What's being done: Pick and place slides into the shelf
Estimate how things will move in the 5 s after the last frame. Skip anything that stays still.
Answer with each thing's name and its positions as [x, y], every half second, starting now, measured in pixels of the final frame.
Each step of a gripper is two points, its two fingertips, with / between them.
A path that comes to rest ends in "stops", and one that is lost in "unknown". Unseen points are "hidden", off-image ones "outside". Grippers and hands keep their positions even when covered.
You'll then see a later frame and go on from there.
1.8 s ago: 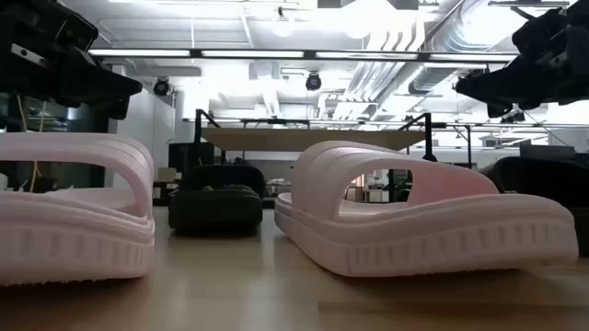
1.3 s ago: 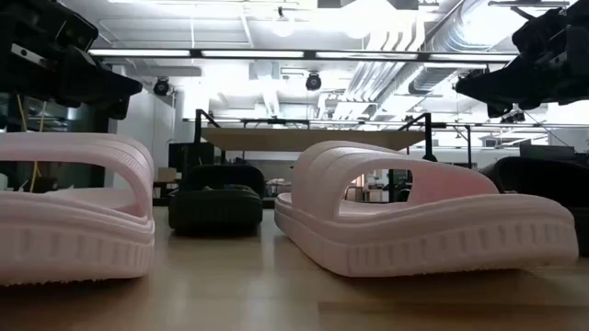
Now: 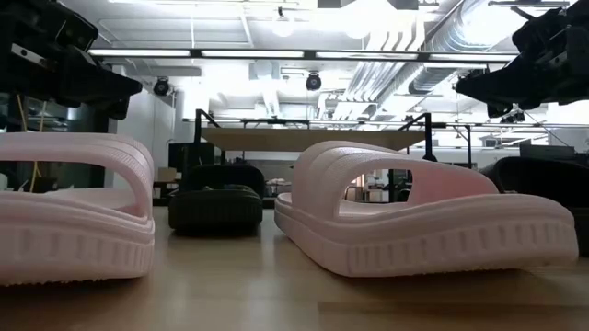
robot's left gripper: [142, 78]/[142, 78] [142, 78]/[142, 78] [142, 78]/[142, 78] [142, 78]/[142, 78] [142, 77]/[142, 77] [142, 77]/[142, 77] [150, 74]/[150, 74] [152, 72]/[152, 72] outside outside outside
robot's right gripper: [456, 89]/[456, 89] [456, 89]/[456, 89] [456, 89]/[456, 89] [456, 89]/[456, 89] [456, 88]/[456, 89] [457, 87]/[457, 87] [456, 87]/[456, 87] [456, 75]/[456, 75] [473, 6]/[473, 6] outside outside

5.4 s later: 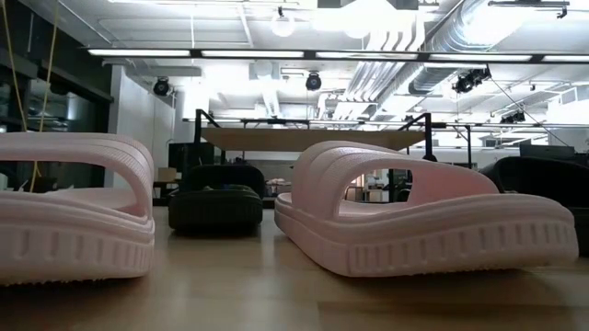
robot's right gripper: outside outside outside outside outside outside [528, 9]/[528, 9] [569, 24]/[569, 24] [571, 106]/[571, 106] outside/[580, 132] outside/[572, 123]

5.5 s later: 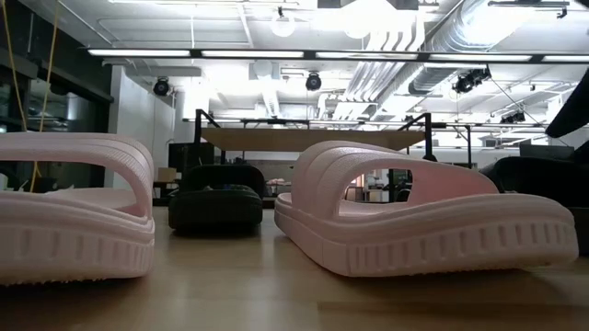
black slide sandal: [552, 201] [552, 201] [551, 200] [548, 196] [532, 180] [513, 135] [495, 85] [472, 64] [450, 58] [431, 58] [406, 71]
robot's right gripper: [570, 159]/[550, 136] [541, 177]/[525, 154] [534, 177]/[520, 156] [524, 164]/[523, 162] [504, 149]/[503, 149] [483, 98]/[483, 98] [458, 67]/[458, 67] [439, 50]/[439, 50] [433, 43]/[433, 43] [418, 48]/[418, 48] [393, 61]/[393, 61]

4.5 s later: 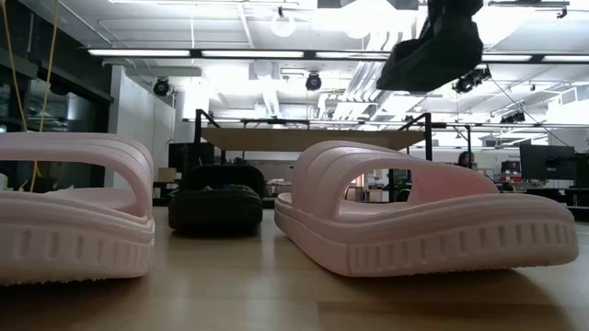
black slide sandal: [431, 58] [406, 71] [391, 81] [386, 94] [384, 103] [384, 107] [385, 109] [388, 111] [388, 115] [387, 120] [387, 121]
robot's right gripper: [418, 48]/[418, 48] [393, 61]/[393, 61] [383, 71]/[383, 71] [378, 86]/[378, 86] [378, 94]/[378, 94] [379, 97]/[379, 97] [381, 99]/[381, 99] [383, 101]/[383, 101] [383, 109]/[383, 109] [378, 121]/[378, 121] [382, 124]/[382, 124]

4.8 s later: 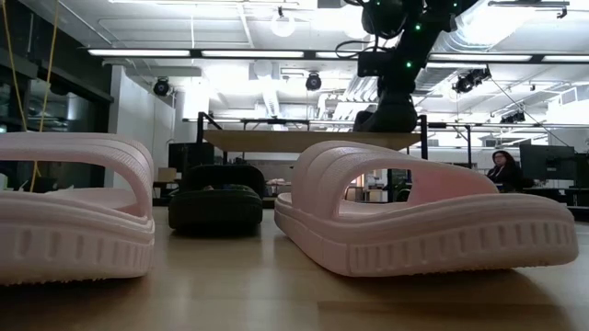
robot's left gripper: outside outside outside outside outside outside outside outside outside [198, 24]/[198, 24] [198, 59]/[198, 59]
robot's right gripper: [379, 122]/[379, 122] [383, 126]/[383, 123] [385, 121]/[385, 116] [392, 118]/[391, 113] [393, 108]/[392, 104] [389, 95]/[389, 91] [382, 79]/[381, 77] [381, 64]/[379, 63] [379, 55]/[378, 55] [374, 48]/[373, 50] [368, 61]/[367, 62]

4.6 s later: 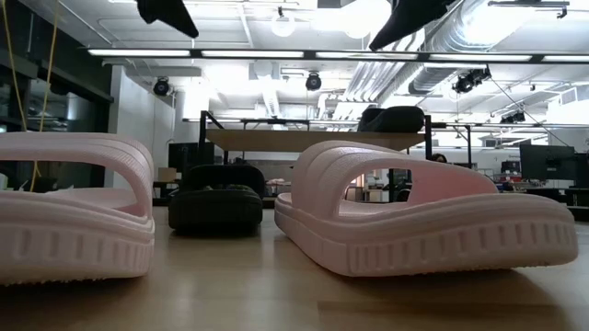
robot's left gripper: [199, 29]/[199, 29] [197, 64]/[197, 64] [203, 76]/[203, 76] [206, 120]/[206, 120] [217, 125]/[213, 124] [223, 144]/[219, 146] [244, 128]/[242, 131] [245, 126]/[242, 129] [246, 125]/[243, 129] [241, 131]/[238, 137] [234, 152]/[230, 161]
robot's right gripper: [373, 47]/[371, 49] [367, 65]/[366, 66] [364, 63]/[363, 64] stops

